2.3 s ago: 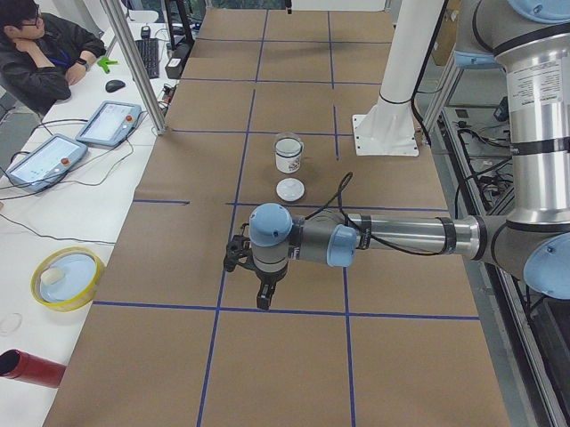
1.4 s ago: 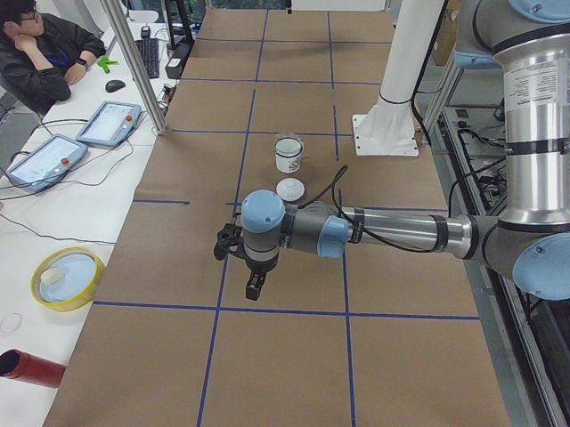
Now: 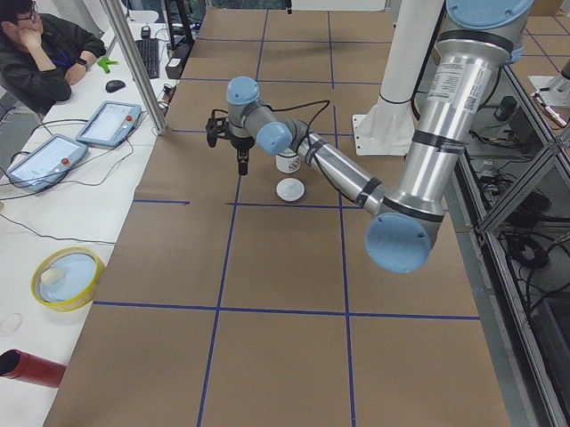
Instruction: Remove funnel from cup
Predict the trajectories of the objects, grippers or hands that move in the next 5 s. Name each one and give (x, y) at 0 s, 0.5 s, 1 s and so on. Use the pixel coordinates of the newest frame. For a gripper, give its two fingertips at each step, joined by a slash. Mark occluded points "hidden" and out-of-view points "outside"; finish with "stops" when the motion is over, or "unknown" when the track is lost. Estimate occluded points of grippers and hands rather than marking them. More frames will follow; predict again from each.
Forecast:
clear glass funnel: hidden hidden (288, 144) (288, 144) (288, 143) (288, 140) (258, 131) (228, 123) (213, 131) (206, 149) (201, 165)
robot's left gripper: (245, 170)/(245, 148) (269, 142)/(265, 124) (285, 141)/(281, 125) (288, 141)/(284, 127) (286, 135)/(286, 133) (288, 128)/(288, 128) (275, 108)/(275, 107) (231, 103)/(231, 102) (192, 122)/(191, 121) (191, 145)/(190, 144) (197, 152)/(196, 152)

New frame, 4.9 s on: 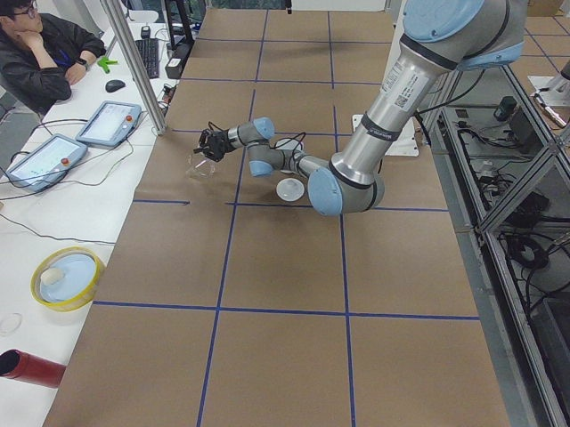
robot's left gripper: (196, 152)/(196, 152) (199, 155)/(197, 151) (207, 147)/(203, 127) (230, 149)/(227, 130) (259, 164)/(259, 146) (271, 182)/(271, 164) (283, 194)/(282, 176) (292, 193)/(291, 175) (293, 191)/(291, 177) (292, 187)/(292, 179) (293, 180)/(292, 174)

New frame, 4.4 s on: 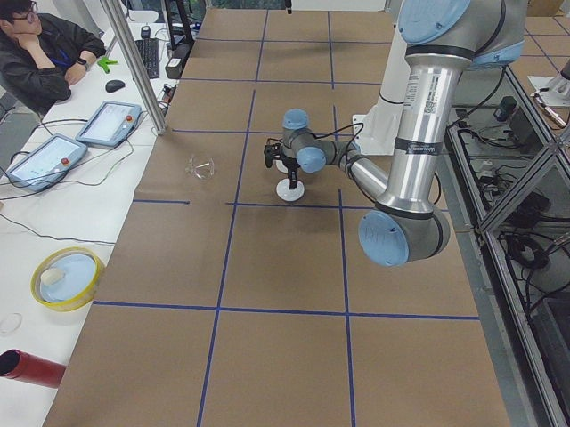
round white lid: (290, 189) (291, 180) (292, 171) (289, 159) (286, 148) (286, 143) (288, 144) stops
robot's left gripper: (292, 189)/(291, 177) (293, 183)/(292, 177) (295, 161)/(294, 154) (291, 136)/(289, 130) (287, 139)/(285, 133) (288, 140)/(287, 134) (289, 141)/(287, 135) (291, 142)/(290, 136) (293, 142)/(291, 137) (293, 144)/(291, 137) (291, 144)/(288, 129)

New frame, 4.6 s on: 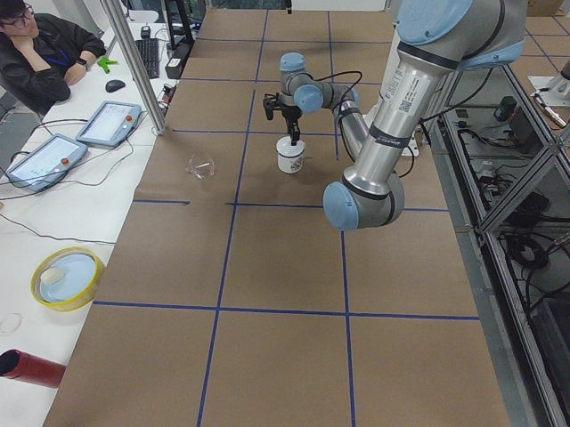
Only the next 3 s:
robot's left gripper: (294, 145)/(291, 135) (284, 146)/(282, 130) (245, 185)/(253, 166) (237, 272)/(247, 244) (263, 319)/(268, 286) stops

